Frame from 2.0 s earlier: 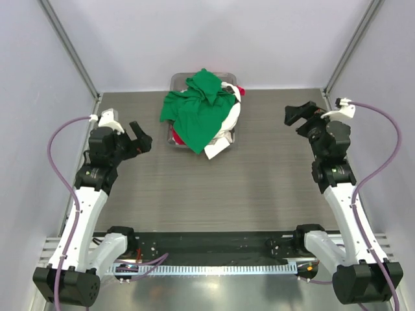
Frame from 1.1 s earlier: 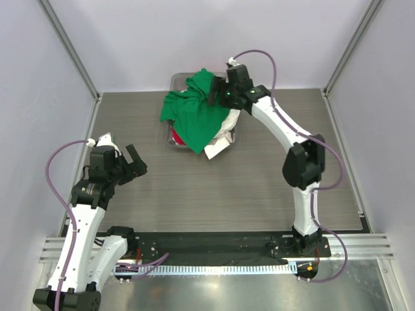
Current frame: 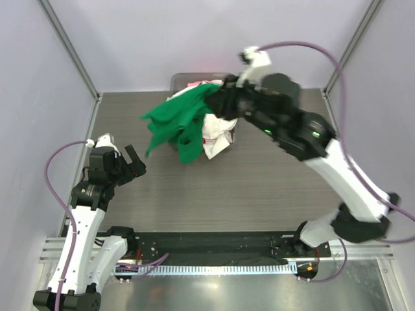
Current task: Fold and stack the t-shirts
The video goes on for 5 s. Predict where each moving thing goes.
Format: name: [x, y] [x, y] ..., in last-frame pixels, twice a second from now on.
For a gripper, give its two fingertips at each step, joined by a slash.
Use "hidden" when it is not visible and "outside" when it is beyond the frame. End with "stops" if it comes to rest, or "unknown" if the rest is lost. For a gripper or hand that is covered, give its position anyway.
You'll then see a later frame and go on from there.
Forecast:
green t-shirt: [184, 121] [200, 210] [198, 216] stops
clear plastic bin of clothes: [204, 113] [204, 113] [204, 113] [245, 115] [308, 118] [310, 118] [313, 117] [322, 119] stops
robot's right gripper: [202, 100]/[209, 98] [228, 150]/[252, 150] [232, 140]/[248, 143] [253, 144]/[257, 145] [326, 139]/[345, 152] [266, 120]/[287, 128] [241, 134]/[260, 140] [269, 140]/[289, 148] [206, 186]/[218, 183] [191, 208]/[201, 204] [198, 208]/[203, 206]

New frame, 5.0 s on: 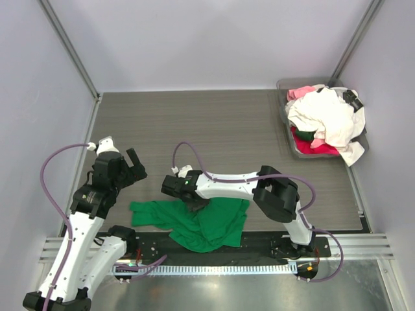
green t-shirt: [198, 217] [198, 216] [212, 201] [222, 200] [224, 203] [223, 204] [222, 205] [222, 205] [227, 199] [230, 173] [232, 171]
robot's left gripper: [123, 176]/[143, 167] [122, 176]/[143, 167] [122, 176]/[142, 167] [139, 181]/[153, 174] [202, 208]/[218, 211] [239, 236]/[252, 244] [237, 247]/[246, 253] [242, 249]/[242, 249] [236, 204]/[236, 204] [159, 136]/[159, 136] [114, 130]/[114, 130]
robot's right gripper: [198, 208]/[203, 205] [204, 199]/[204, 199] [253, 131]/[253, 131] [287, 143]/[287, 143] [283, 152]/[283, 152] [286, 157]/[286, 157] [287, 161]/[287, 161] [287, 163]/[287, 163] [284, 140]/[284, 140] [308, 106]/[308, 106] [362, 131]/[362, 131]

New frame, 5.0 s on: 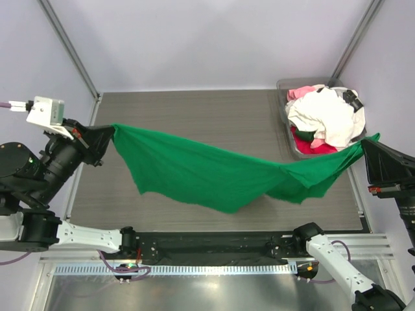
green t-shirt: [232, 171] [257, 181] [211, 159] [197, 155] [194, 157] [197, 163] [203, 174] stops
robot's left gripper: [119, 131]/[119, 131] [155, 120]/[155, 120] [138, 101]/[138, 101] [144, 130]/[159, 128] [144, 173]/[158, 167] [147, 191]/[159, 184] [152, 184]/[165, 177] [136, 174]/[153, 171] [130, 174]/[149, 169] stops
robot's right gripper: [361, 131]/[362, 131] [363, 86]/[363, 86] [264, 82]/[266, 82] [258, 105]/[279, 110] [235, 157]/[253, 161] [243, 170]/[261, 175] [249, 164]/[270, 171] [250, 122]/[265, 127] [249, 126]/[262, 131] [250, 122]/[250, 122] [237, 97]/[254, 105]

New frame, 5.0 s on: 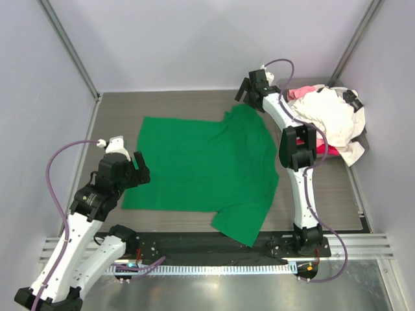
green t-shirt: [206, 173] [206, 173] [206, 169] [206, 152] [204, 150] [204, 150] [204, 150] [204, 150] [204, 150] [204, 149] [203, 143]
robot's left gripper: [130, 173]/[149, 169] [145, 171]/[164, 168] [157, 153]/[171, 147] [151, 137]/[164, 129] [128, 160]/[141, 149] [128, 197]/[136, 185] [130, 190]/[131, 188] [131, 186]/[131, 186] [132, 186]/[132, 186] [126, 180]/[126, 180] [128, 166]/[128, 166]
robot's right gripper: [238, 99]/[255, 107] [242, 135]/[261, 141] [244, 139]/[263, 142] [242, 119]/[260, 122] [247, 123]/[268, 127] [259, 181]/[281, 188] [255, 191]/[275, 200] [248, 205]/[264, 211] [250, 208]/[250, 208] [251, 198]/[251, 198] [249, 157]/[249, 157]

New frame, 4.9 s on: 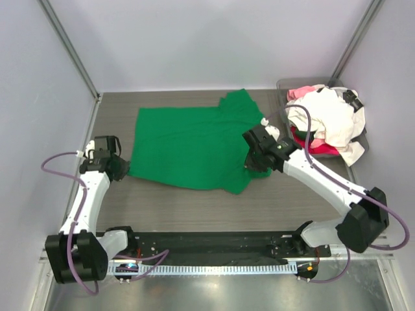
green t-shirt: [202, 144] [204, 137] [205, 134] [206, 133] [206, 133] [205, 133] [206, 129] [208, 138] [211, 151] [211, 155] [211, 155]
robot's left gripper: [127, 170]/[127, 170] [130, 156]/[130, 156] [132, 146]/[132, 146] [125, 158]/[136, 147] [130, 173]/[139, 161] [135, 163]/[138, 159] [128, 139]/[128, 139] [136, 183]/[137, 182] [127, 181]/[139, 167] [129, 184]/[143, 172] [132, 183]/[146, 173]
robot's right gripper: [248, 167]/[248, 167] [252, 134]/[252, 134] [252, 123]/[252, 123] [258, 137]/[273, 142] [264, 156]/[275, 161] [267, 158]/[268, 159] [271, 131]/[271, 132] [271, 180]/[281, 185] [262, 154]/[279, 163] [238, 95]/[253, 99] [236, 99]/[252, 102]

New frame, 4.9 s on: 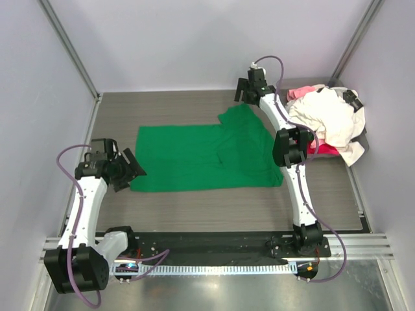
green t-shirt: [211, 155] [211, 155] [211, 155] [210, 155] [210, 156] [209, 156] [209, 156] [208, 157] [207, 163] stops
robot's left gripper: [131, 183]/[145, 173] [132, 183]/[146, 173] [130, 178]/[144, 168] [137, 120]/[145, 113] [138, 128]/[146, 122] [141, 127]/[145, 125] [145, 126]/[145, 126] [141, 130]/[141, 130] [139, 140]/[139, 140] [138, 148]/[138, 148] [125, 157]/[136, 151]
robot's right gripper: [236, 98]/[252, 101] [239, 102]/[246, 103] [242, 105]/[242, 105] [236, 98]/[236, 98] [234, 110]/[234, 110] [236, 111]/[236, 111] [239, 114]/[239, 114] [250, 119]/[250, 119] [259, 132]/[259, 132] [264, 144]/[264, 144] [266, 167]/[284, 173]

